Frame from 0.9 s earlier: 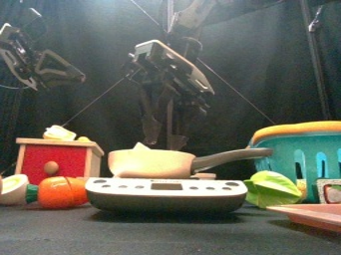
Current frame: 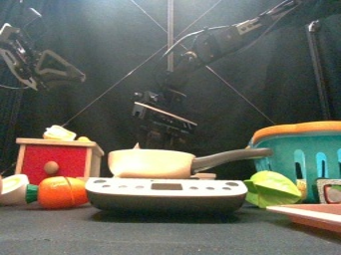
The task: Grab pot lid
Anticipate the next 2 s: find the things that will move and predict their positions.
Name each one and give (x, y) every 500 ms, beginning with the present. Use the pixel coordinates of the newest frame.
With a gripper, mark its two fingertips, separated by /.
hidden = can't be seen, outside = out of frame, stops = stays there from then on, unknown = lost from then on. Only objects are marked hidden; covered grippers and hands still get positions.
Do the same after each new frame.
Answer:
right gripper: (147, 171)/(167, 176) (148, 182)/(168, 185) (149, 184)/(165, 187) (151, 184)/(162, 186) (152, 184)/(160, 186)

